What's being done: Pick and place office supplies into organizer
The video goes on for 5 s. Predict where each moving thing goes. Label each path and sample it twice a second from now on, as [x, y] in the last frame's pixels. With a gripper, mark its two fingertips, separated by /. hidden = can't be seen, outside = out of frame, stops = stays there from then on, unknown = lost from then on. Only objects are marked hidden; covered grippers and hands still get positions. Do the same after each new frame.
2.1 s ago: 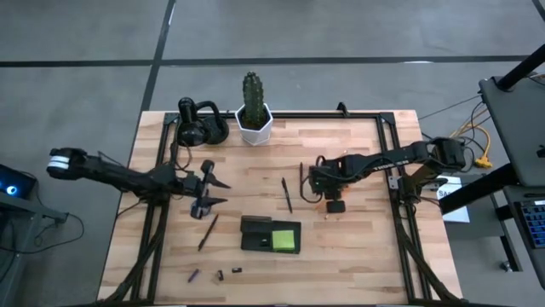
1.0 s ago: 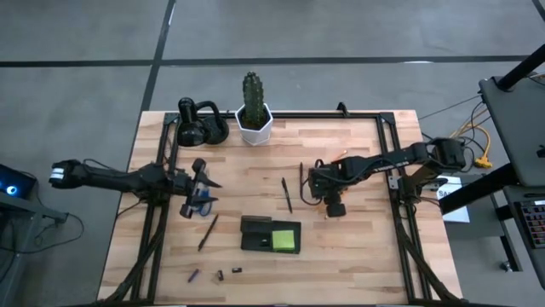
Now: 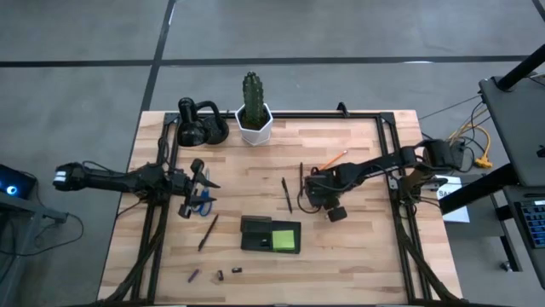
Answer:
orange pencil: hidden hidden [334, 198] [333, 197] hidden [291, 187] [274, 190] [263, 204] [267, 211] [268, 216] [267, 217]
robot's right gripper: [323, 204]/[321, 200] [323, 204]/[321, 201] [322, 203]/[322, 202] [321, 201]/[321, 201] [307, 194]/[306, 193] [287, 184]/[287, 184] [268, 190]/[268, 190] [260, 202]/[260, 202] [264, 208]/[264, 208] stops

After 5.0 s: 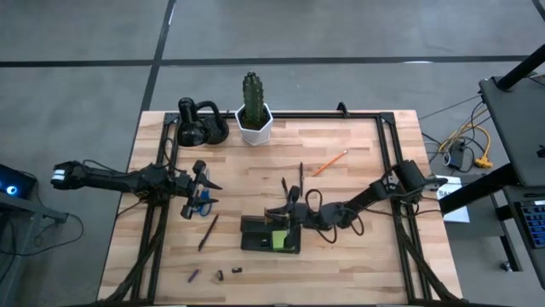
orange pencil: [267, 217] [267, 218] [266, 218] [262, 219] [256, 220] [254, 221] stops
robot's right gripper: [264, 212]/[264, 212] [263, 212]/[263, 212] [262, 213]/[262, 212] [262, 214]/[262, 212] [262, 215]/[262, 210] [267, 224]/[267, 219] [290, 216]/[290, 212] [310, 206]/[310, 203] [324, 204]/[324, 198] [331, 217]/[330, 210] [328, 218]/[326, 211]

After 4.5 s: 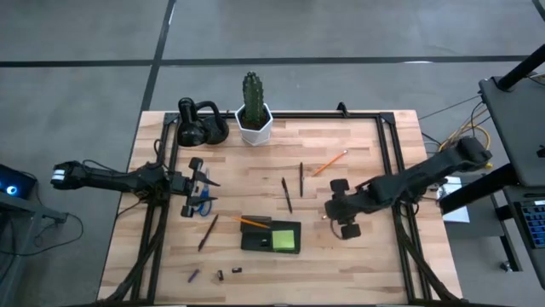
orange pencil: [342, 208] hidden hidden hidden hidden hidden [344, 209] [343, 208] [330, 204] [295, 198] [272, 199]
robot's right gripper: [331, 217]/[330, 210] [328, 218]/[326, 211] [332, 217]/[331, 212] [331, 217]/[329, 212] [329, 215]/[328, 210] [326, 214]/[326, 214] [324, 215]/[324, 214] [323, 214]/[323, 214] [311, 208]/[310, 207] [284, 192]/[284, 192] [268, 191]/[268, 190]

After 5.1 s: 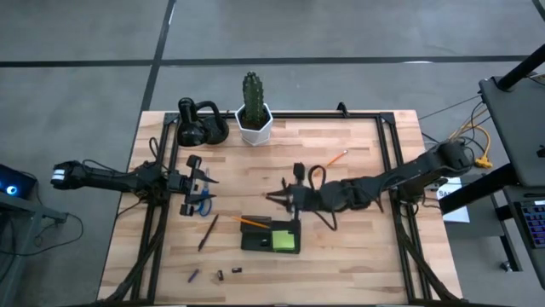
orange pencil: [267, 199] [260, 206] [254, 214] [250, 219] [251, 220] [253, 221] [249, 227] stops
robot's right gripper: [265, 195]/[265, 195] [249, 212]/[249, 212] [246, 216]/[246, 216] [243, 213]/[243, 213] [243, 211]/[243, 211] [245, 216]/[245, 215] [245, 218]/[245, 213] [255, 209]/[254, 204] [285, 171]/[287, 168] [316, 167]/[316, 162] [323, 165]/[321, 159]

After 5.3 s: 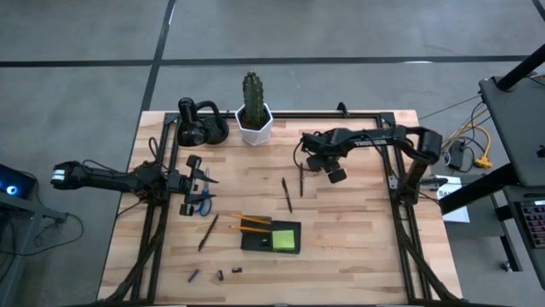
orange pencil: [330, 163] [330, 163] [330, 163] [330, 164] [330, 163] hidden hidden [278, 186] [275, 193] [264, 206] [251, 214]
robot's right gripper: [326, 166]/[324, 161] [329, 167]/[327, 162] [328, 168]/[327, 165] [326, 167]/[326, 166] [324, 166]/[324, 165] [315, 171]/[315, 171] [296, 185]/[296, 185] [273, 185]/[273, 185] [272, 190]/[272, 190] [265, 205]/[265, 204] [248, 214]/[248, 214]

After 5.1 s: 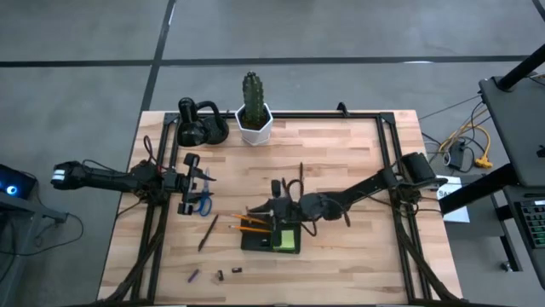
orange pencil: [249, 216] [250, 212] [254, 219] [255, 221] [255, 220] [254, 220] [252, 226] stops
robot's right gripper: [247, 213]/[247, 212] [247, 211]/[248, 211] [250, 218]/[250, 218] [252, 219]/[252, 219] [252, 216]/[252, 216] [252, 218]/[252, 215] [254, 213]/[254, 209] [283, 182]/[284, 178] [295, 163]/[300, 158] [300, 160]/[308, 157] [295, 171]/[304, 167]

